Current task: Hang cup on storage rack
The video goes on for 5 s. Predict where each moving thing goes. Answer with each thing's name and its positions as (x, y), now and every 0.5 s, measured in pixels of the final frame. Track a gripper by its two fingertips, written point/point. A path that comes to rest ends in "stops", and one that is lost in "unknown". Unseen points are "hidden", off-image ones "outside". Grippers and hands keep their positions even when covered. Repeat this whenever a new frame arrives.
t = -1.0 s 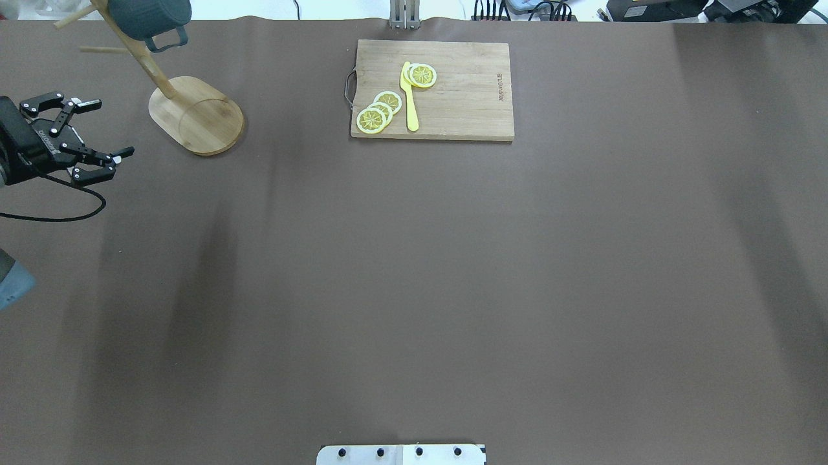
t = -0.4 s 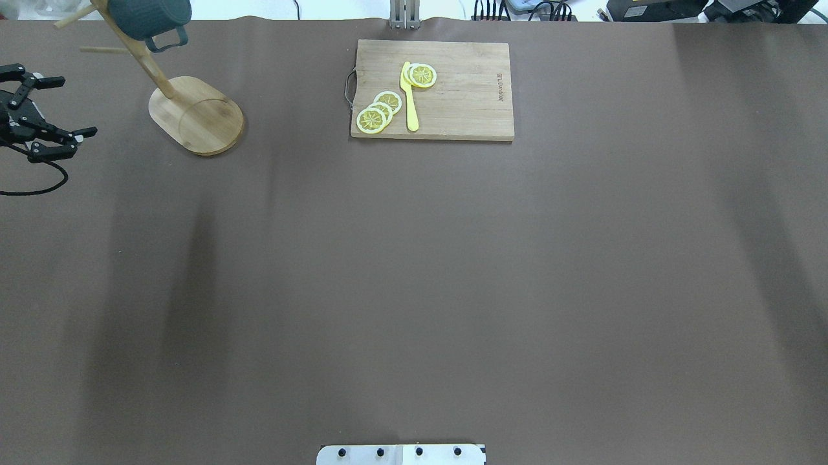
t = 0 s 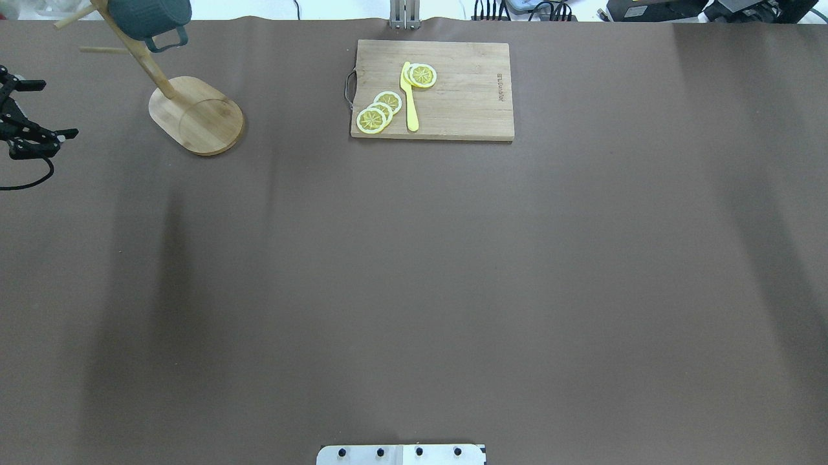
robot's left gripper: (39, 96)/(68, 138) (5, 113)/(36, 149) outside/(3, 145) outside outside outside outside outside outside stops

